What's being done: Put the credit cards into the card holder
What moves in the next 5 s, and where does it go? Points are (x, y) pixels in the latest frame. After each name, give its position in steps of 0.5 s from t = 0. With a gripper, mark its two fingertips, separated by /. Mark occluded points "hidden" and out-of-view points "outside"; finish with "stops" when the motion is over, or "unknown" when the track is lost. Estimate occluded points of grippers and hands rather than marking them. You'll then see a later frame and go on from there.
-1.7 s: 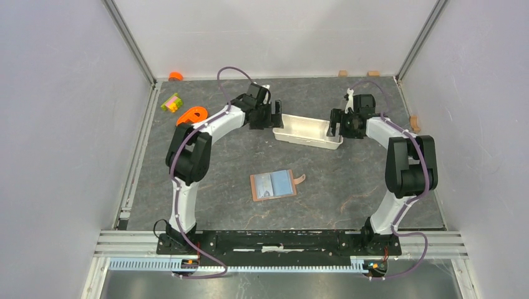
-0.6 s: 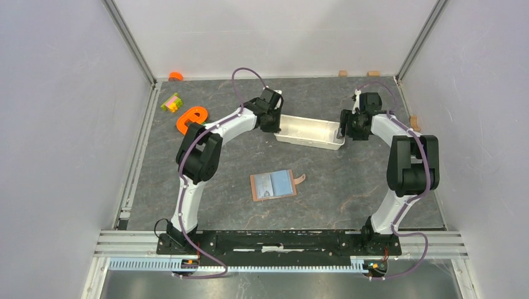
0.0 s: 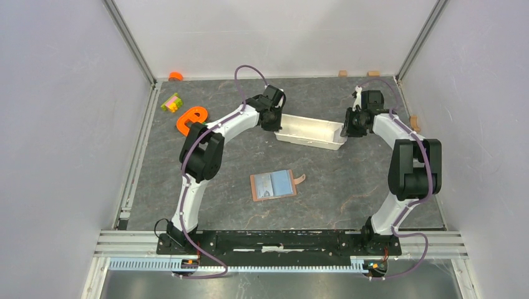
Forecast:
silver patterned credit card: (341, 135) (344, 133) (351, 120) (311, 153) (286, 187) (280, 189) (278, 190) (277, 189) (271, 185) stops
robot's left gripper: (277, 130)/(277, 130) (276, 130)/(276, 130) (268, 131)/(278, 132) (257, 115)/(277, 115) (241, 187)/(258, 185) (247, 187)/(260, 185) (247, 189)/(259, 187) (250, 187)/(258, 186) stops
robot's right gripper: (344, 134)/(347, 135) (345, 132)/(345, 132) (352, 120)/(352, 120) (309, 152)/(309, 152) (283, 186)/(283, 186) (277, 189)/(277, 189) (275, 189)/(275, 189) (274, 188)/(274, 188) (271, 183)/(271, 183) stops

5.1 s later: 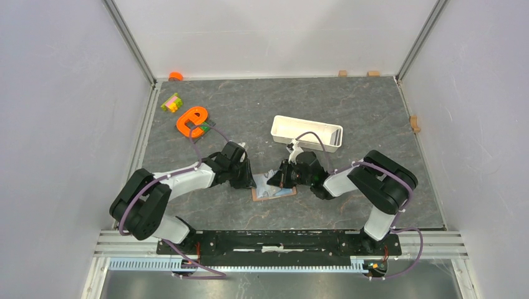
brown card holder with blue sleeves: (274, 185) (277, 185) (282, 186) (289, 186) (294, 185) stops
silver patterned credit card: (268, 185) (271, 185) (275, 186) (280, 187) (286, 186) (289, 185) (291, 184) (296, 183) (298, 182) (295, 182) (291, 182)
robot's left gripper: (253, 187)/(256, 187) (255, 186)/(257, 186) (255, 186)/(257, 186) (255, 187)/(257, 186) (255, 187)/(257, 187) (255, 187)/(256, 187) (254, 188)/(256, 187) (255, 188)/(256, 188) (264, 192)/(265, 192) (273, 190)/(273, 189) (275, 189)/(276, 189)
robot's right gripper: (268, 182)/(268, 182) (272, 182)/(274, 182) (274, 183)/(280, 183) (277, 183)/(286, 181) (282, 183)/(291, 181) (286, 182)/(297, 180) (291, 179)/(301, 178) (299, 178)/(304, 178) (305, 180)/(305, 180) (300, 180)/(300, 180) (298, 181)/(298, 181)

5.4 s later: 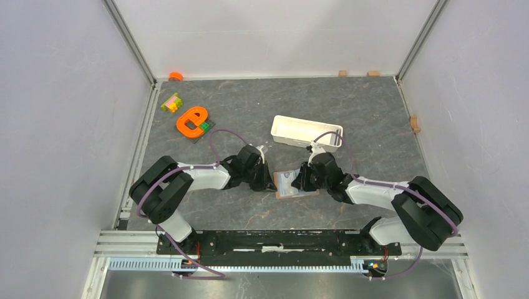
robot's left gripper: (276, 189)/(276, 189) (277, 189)/(277, 189) (277, 189)/(277, 189) (274, 188)/(274, 188) (249, 181)/(267, 178) (263, 132)/(282, 129) (266, 130)/(279, 129) (271, 129)/(274, 129) (273, 129)/(275, 129) (273, 129)/(275, 129) (260, 123)/(278, 124)
robot's right gripper: (292, 184)/(294, 184) (295, 187)/(302, 186) (290, 188)/(295, 187) (288, 185)/(294, 184) (323, 136)/(343, 134) (332, 134)/(351, 134) (334, 139)/(351, 140) (338, 138)/(355, 140) (341, 136)/(348, 137) (344, 133)/(344, 133) (348, 119)/(348, 119)

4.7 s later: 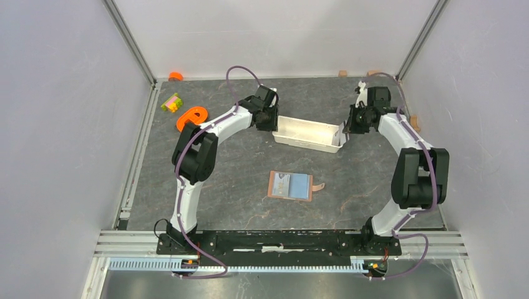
silver credit card with black stripe: (344, 132) (338, 126) (316, 132) (307, 141) (300, 152) (291, 170) (283, 186) stops
robot's left gripper: (270, 129)/(276, 130) (261, 112)/(279, 111) (286, 141)/(294, 143) (298, 144)/(300, 147) (297, 154)/(297, 154) (283, 184)/(283, 184) stops
robot's right gripper: (345, 131)/(345, 131) (339, 124)/(339, 124) (314, 133)/(314, 133) (306, 139)/(306, 139) (301, 146)/(306, 143) (319, 182)/(330, 182) (317, 188)/(323, 188) stops

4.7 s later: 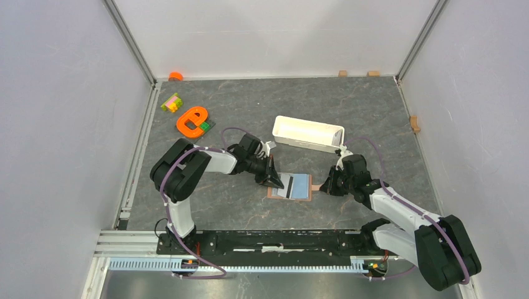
brown card holder with blue sleeves: (290, 187) (290, 187) (290, 187) (290, 187) (290, 187) (290, 187) (291, 186) (296, 185) (303, 181) (312, 175) (308, 178)
silver patterned credit card: hidden hidden (280, 185) (280, 185) (280, 185) (280, 185) (281, 185) (286, 185) (295, 183) (308, 178) hidden
silver credit card with black stripe: (284, 186) (285, 184) (288, 185) (289, 185) (290, 185) (292, 186) (297, 186) (303, 184) (310, 179) (319, 171) hidden
robot's left gripper: (283, 187)/(283, 187) (284, 186)/(284, 186) (288, 186)/(288, 186) (282, 181)/(289, 179) (277, 181)/(287, 180) (285, 187)/(295, 185) (291, 186)/(301, 185) (298, 186)/(308, 185) (287, 178)/(301, 177) (259, 183)/(272, 178) (261, 180)/(274, 175)
robot's right gripper: (321, 189)/(321, 189) (320, 189)/(320, 189) (320, 189)/(320, 189) (320, 189)/(320, 189) (320, 189)/(320, 189) (320, 189)/(320, 189) (320, 189)/(320, 189) (321, 189)/(321, 189) (332, 174)/(332, 174) (312, 168)/(312, 168) (287, 183)/(297, 179)

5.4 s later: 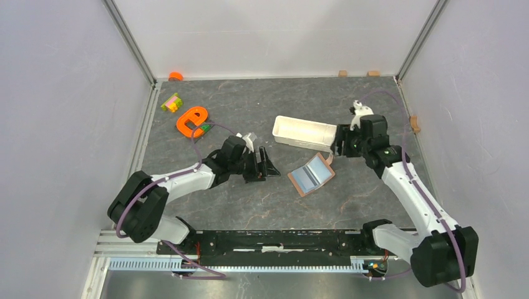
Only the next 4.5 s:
brown card holder with blue sleeves: (312, 174) (312, 174) (306, 177) (302, 180) (302, 180) (302, 181) hidden hidden (300, 186) (299, 184)
robot's left gripper: (266, 178)/(279, 174) (268, 180)/(282, 176) (273, 179)/(286, 173) (279, 173)/(292, 167) (288, 180)/(294, 179) (288, 180)/(292, 180) (272, 169)/(285, 167) (239, 156)/(256, 153) (230, 169)/(248, 165) (253, 182)/(269, 179)
robot's right gripper: (331, 147)/(346, 146) (335, 170)/(348, 170) (316, 173)/(328, 171) (303, 182)/(315, 179) (301, 182)/(312, 180) (301, 184)/(305, 184) (309, 171)/(309, 171) (321, 165)/(322, 164) (286, 184)/(299, 173) (310, 169)/(326, 164)

